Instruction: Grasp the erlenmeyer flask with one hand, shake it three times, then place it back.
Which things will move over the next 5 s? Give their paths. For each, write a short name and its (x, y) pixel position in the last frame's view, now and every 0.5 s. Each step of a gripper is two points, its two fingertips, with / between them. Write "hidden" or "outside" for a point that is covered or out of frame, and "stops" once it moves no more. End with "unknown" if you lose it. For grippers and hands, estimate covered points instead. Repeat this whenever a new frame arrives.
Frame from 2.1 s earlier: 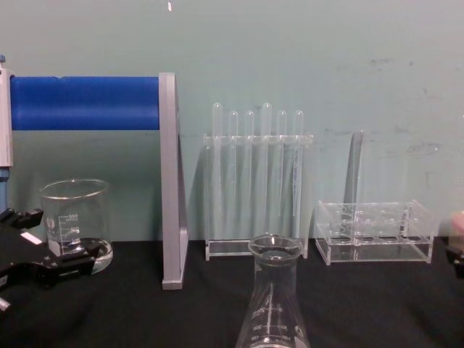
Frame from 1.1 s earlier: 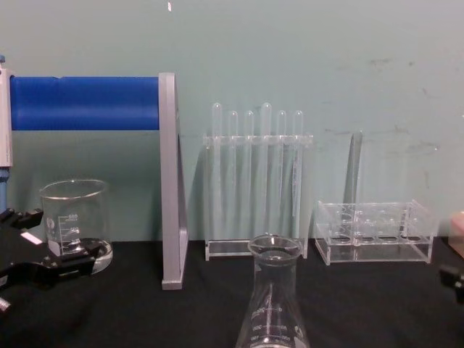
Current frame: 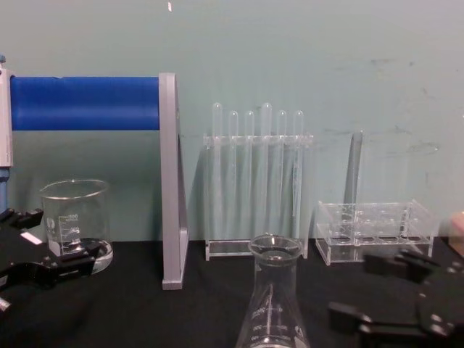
glass erlenmeyer flask: (274, 310) (274, 310) (274, 310) (274, 310) (274, 310) (274, 310) (275, 310) (275, 308) (303, 265) (348, 195) (377, 178)
robot's right gripper: (332, 310)/(365, 258) (273, 295)/(310, 257) (250, 287)/(287, 249) (242, 288)/(280, 250) (243, 288)/(281, 250) (243, 287)/(280, 250) (251, 277)/(271, 256) (253, 275)/(270, 258) (264, 223)/(284, 210) (337, 123)/(362, 119) (380, 114)/(406, 112)

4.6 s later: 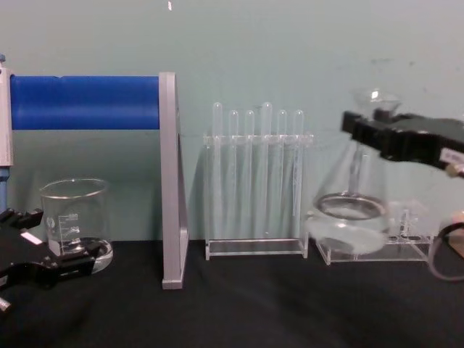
glass erlenmeyer flask: (357, 181) (382, 178) (304, 188) (296, 189) (358, 180) (438, 176) (366, 182) (325, 185) (344, 182) (401, 184) (366, 189)
robot's right gripper: (352, 118)/(377, 114) (380, 115)/(406, 113) (300, 121)/(325, 117) (201, 133)/(228, 127) (310, 118)/(337, 114) (444, 116)/outside (361, 122)/(389, 117) (229, 133)/(256, 126) (285, 126)/(311, 121) (415, 127)/(444, 123) (375, 129)/(403, 125)

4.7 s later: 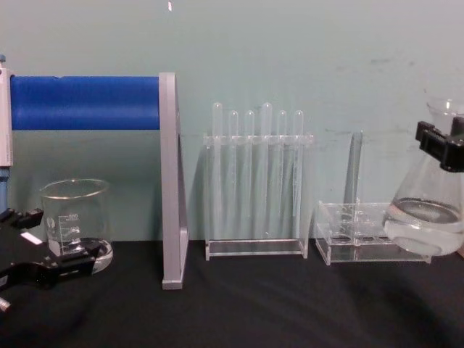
glass erlenmeyer flask: (434, 186) (321, 191) (249, 196) (339, 188) (379, 189) (350, 199) (300, 208) (288, 219) (281, 248) (278, 281) (273, 295)
robot's right gripper: (425, 128)/(455, 124) (305, 132)/(332, 127) (223, 135)/(249, 128) (325, 126)/(351, 122) (422, 131)/(452, 127) (332, 142)/(359, 136) (278, 149)/(303, 142) (274, 157)/(299, 150) (266, 186)/(289, 176) (261, 221)/(282, 210) (254, 245)/(274, 232)

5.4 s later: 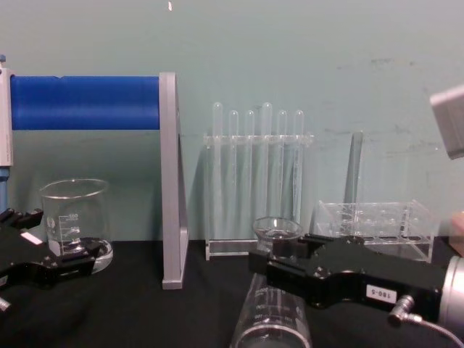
robot's right gripper: (254, 254)/(274, 240) (253, 262)/(272, 247) (256, 264)/(275, 250) (256, 266)/(275, 252) (256, 267)/(275, 253) (249, 277)/(281, 253) (244, 279)/(287, 247) (244, 278)/(287, 246) (253, 282)/(296, 248) (316, 278)/(360, 248) (404, 229)/(462, 214)

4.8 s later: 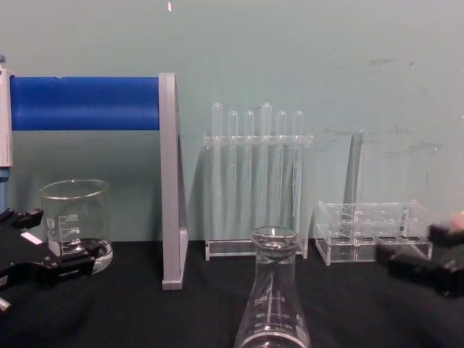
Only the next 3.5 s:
robot's right gripper: (381, 249)/(433, 230) (402, 245)/(462, 237) (379, 260)/(436, 251) (382, 259)/(439, 251) stops

